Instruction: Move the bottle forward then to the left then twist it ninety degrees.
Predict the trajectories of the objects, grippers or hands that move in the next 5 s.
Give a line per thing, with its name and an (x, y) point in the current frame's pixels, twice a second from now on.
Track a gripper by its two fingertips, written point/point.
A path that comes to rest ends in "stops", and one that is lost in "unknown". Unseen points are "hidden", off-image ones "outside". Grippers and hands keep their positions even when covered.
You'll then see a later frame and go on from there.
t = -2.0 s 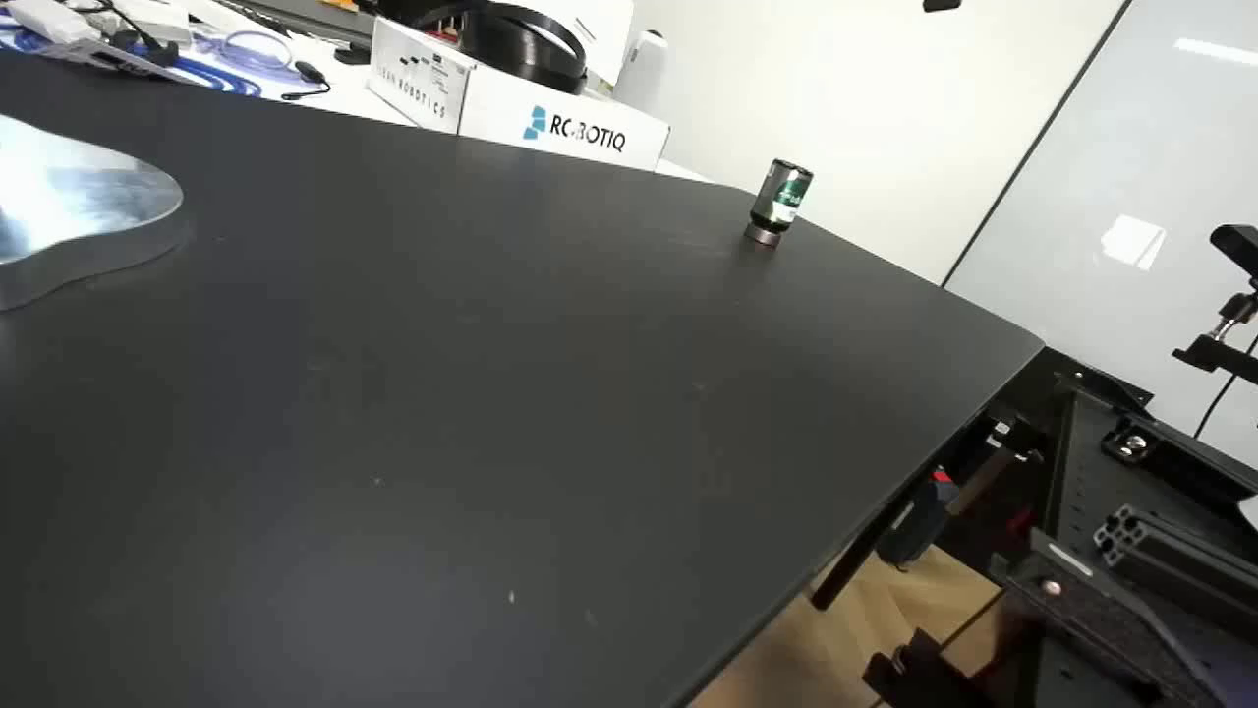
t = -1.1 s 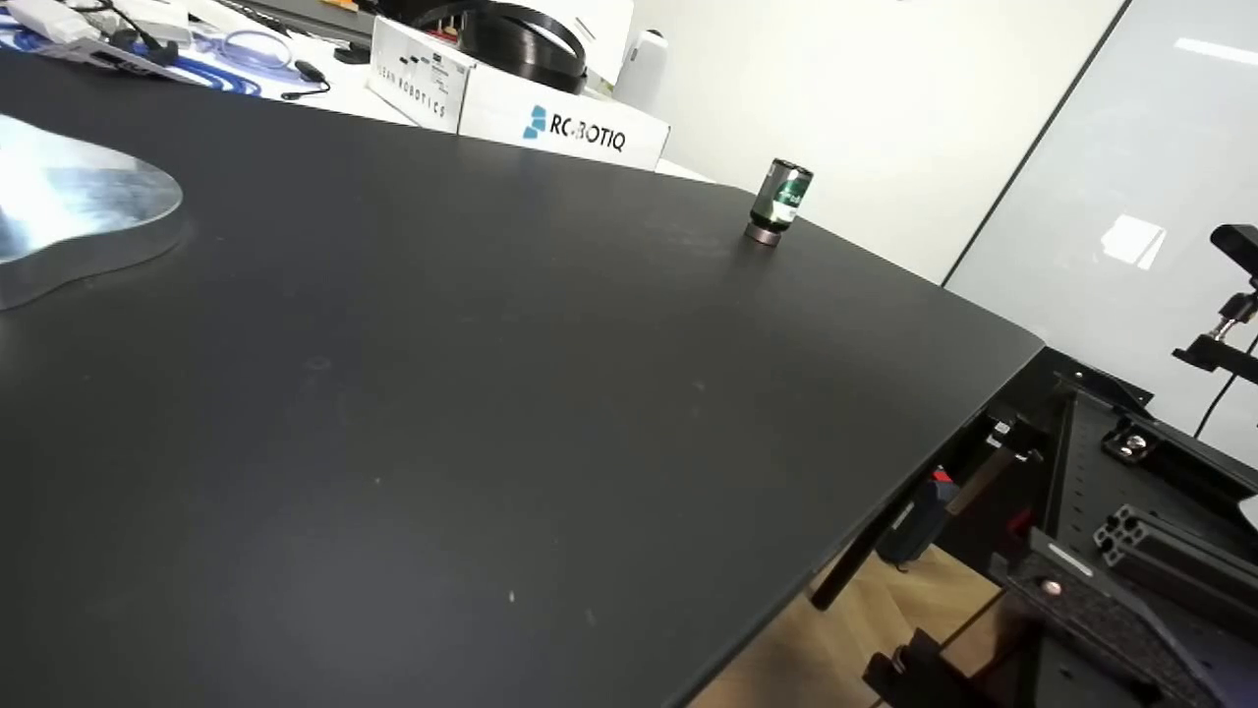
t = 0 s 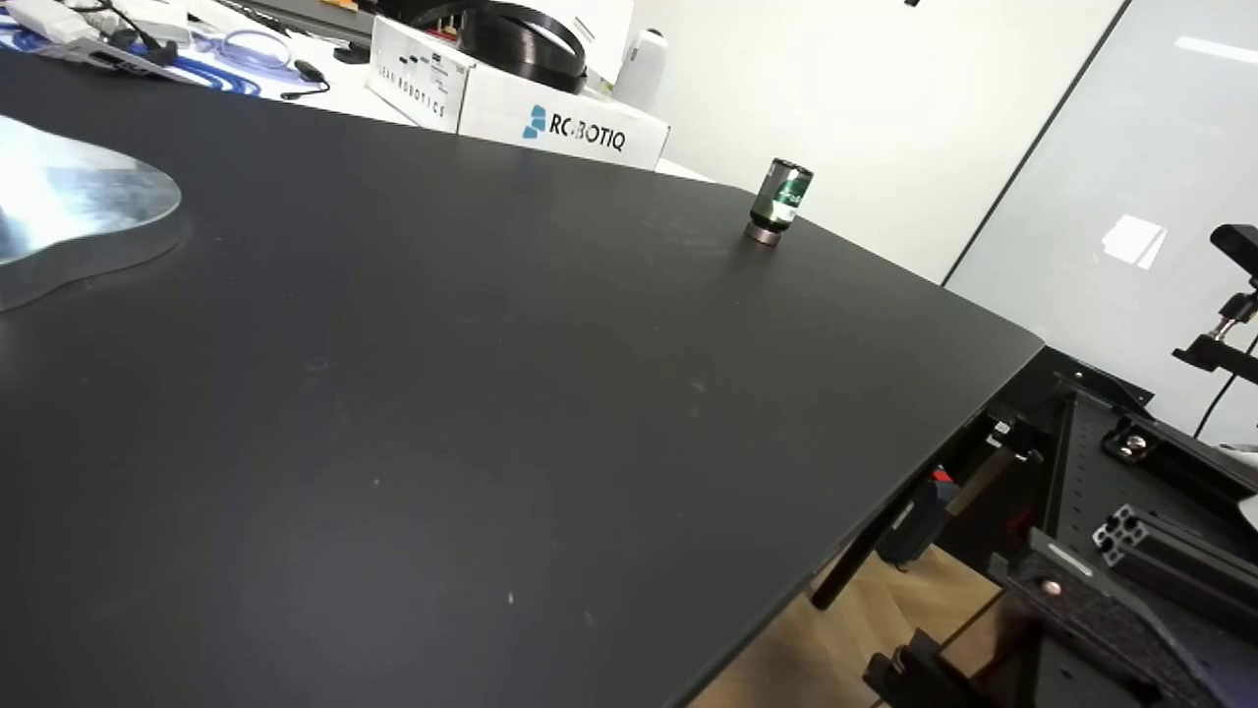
green bottle with metallic cap: (778, 201) (778, 201) (778, 201) (778, 201) (779, 201) (786, 205) (794, 205) (804, 193) (815, 181) (837, 189) (882, 235)
gripper: (906, 5)/outside (891, 60)/(838, 34) (889, 61)/(836, 35) (850, 137)/(794, 115) (829, 184)/(773, 165) (831, 194)/(776, 176) (821, 193)/(781, 180) (820, 170)/(779, 157) (819, 137)/(773, 121) (879, 161)/(826, 145) (933, 216)/(881, 200)

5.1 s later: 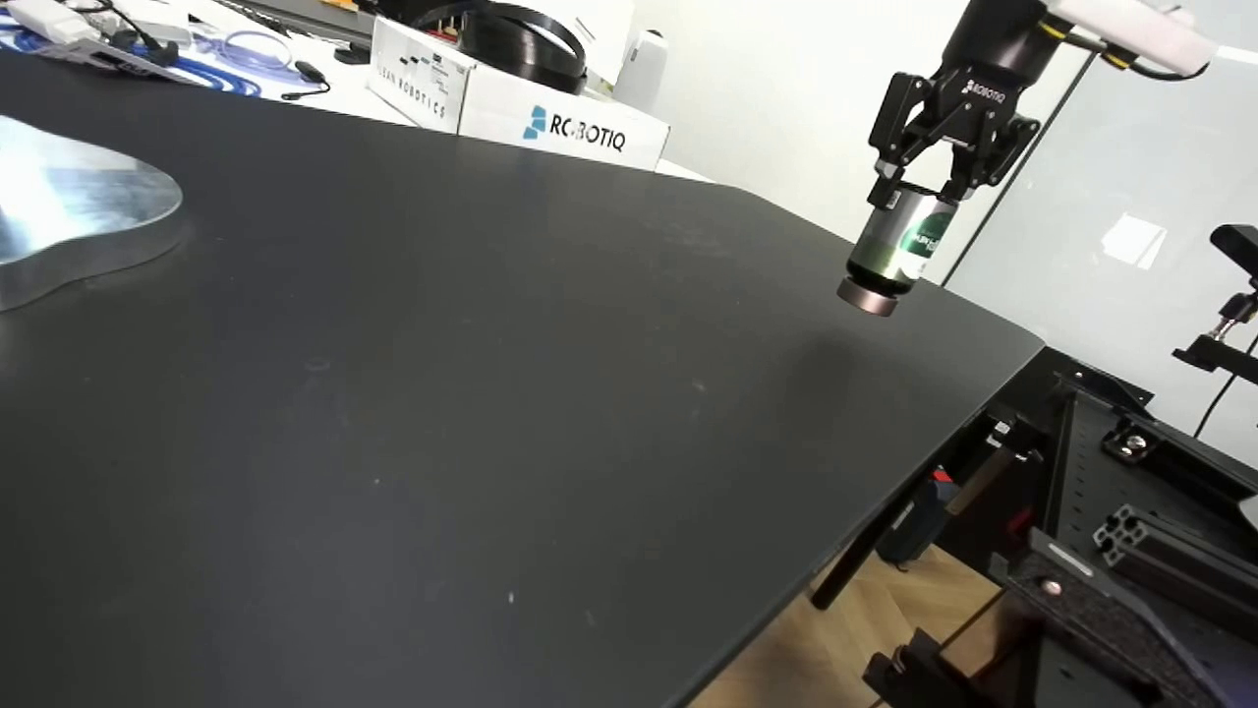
green bottle with metallic cap: (894, 248) (888, 268) (883, 284) (886, 286) (891, 287) (870, 269) (814, 216) (783, 227) (753, 238) (737, 246) (738, 250)
gripper: (930, 220)/(878, 205) (914, 240)/(865, 230) (917, 250)/(861, 241) (949, 259)/(879, 250) (938, 264)/(884, 256) (923, 249)/(868, 236) (859, 189)/(803, 170) (784, 162)/(722, 143) (783, 194)/(723, 187) (785, 214)/(728, 212) (801, 184)/(722, 177)

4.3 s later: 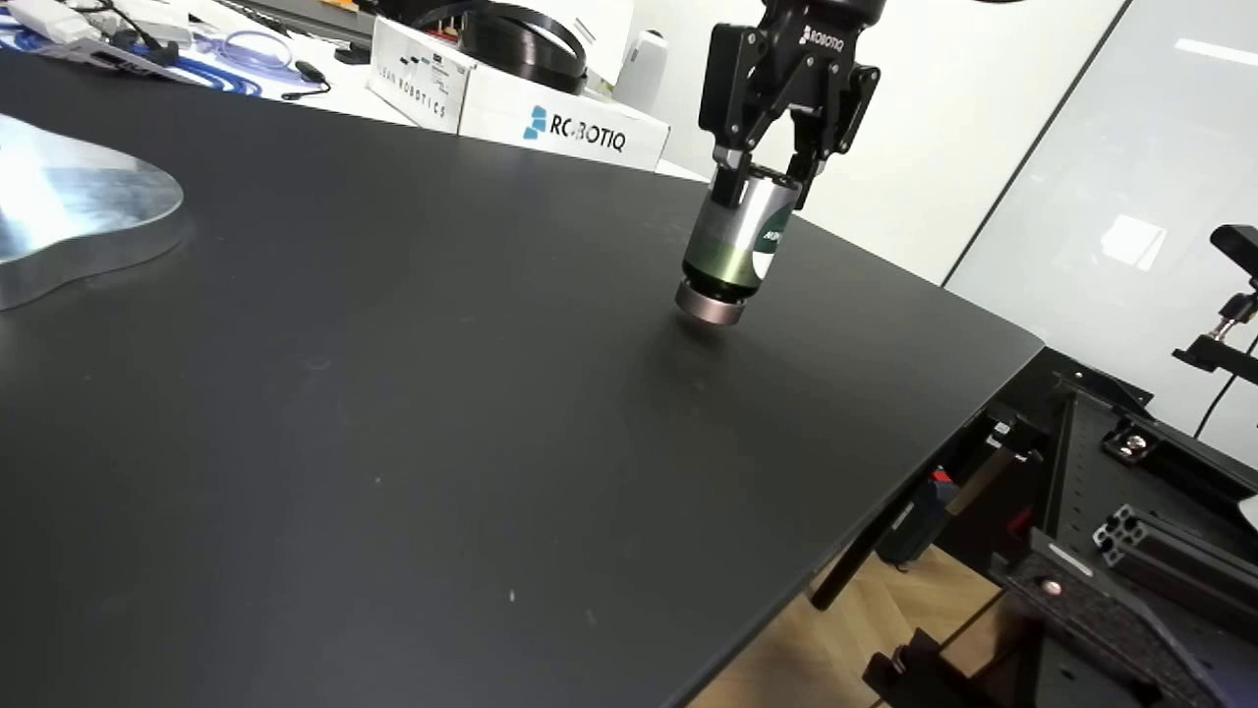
green bottle with metallic cap: (737, 244) (738, 248) (738, 252) (739, 256) (739, 256) (739, 256) (742, 257) (747, 258) (749, 241) (758, 194) (781, 156)
gripper: (784, 206)/(726, 203) (796, 212)/(724, 210) (814, 109)/(733, 84) outside (840, 53)/(760, 12) (814, 137)/(724, 98) (824, 200)/(727, 168) (822, 231)/(723, 202) (795, 236)/(725, 215) (791, 169)/(742, 151) (797, 134)/(779, 121)

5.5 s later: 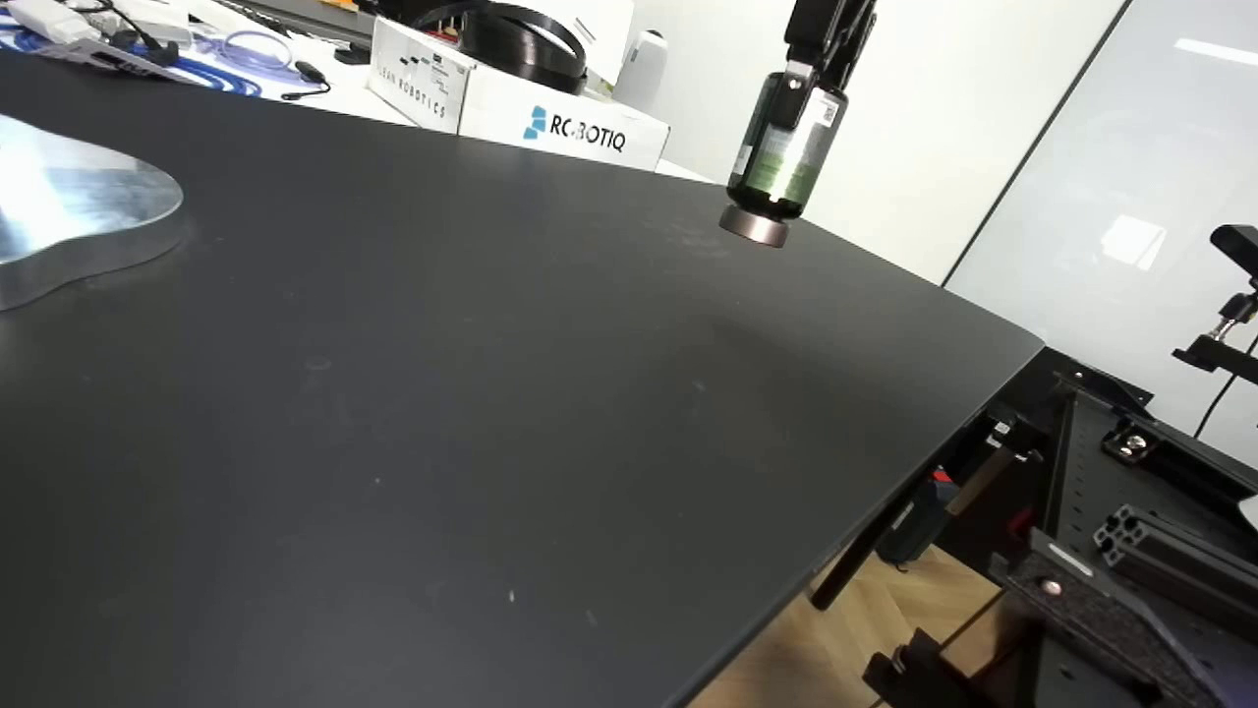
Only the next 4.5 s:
green bottle with metallic cap: (784, 157) (784, 163) (793, 173) (801, 184) (806, 191) (775, 183) (722, 181) (712, 212) (712, 229) (712, 234)
gripper: (797, 137)/(782, 125) (793, 140)/(788, 133) (789, 144)/(818, 152) (789, 150)/(829, 162) (789, 153)/(834, 170) (763, 143)/(812, 171) (715, 136)/(752, 166) (707, 172)/(742, 203) (707, 187)/(747, 222) (748, 129)/(803, 160)

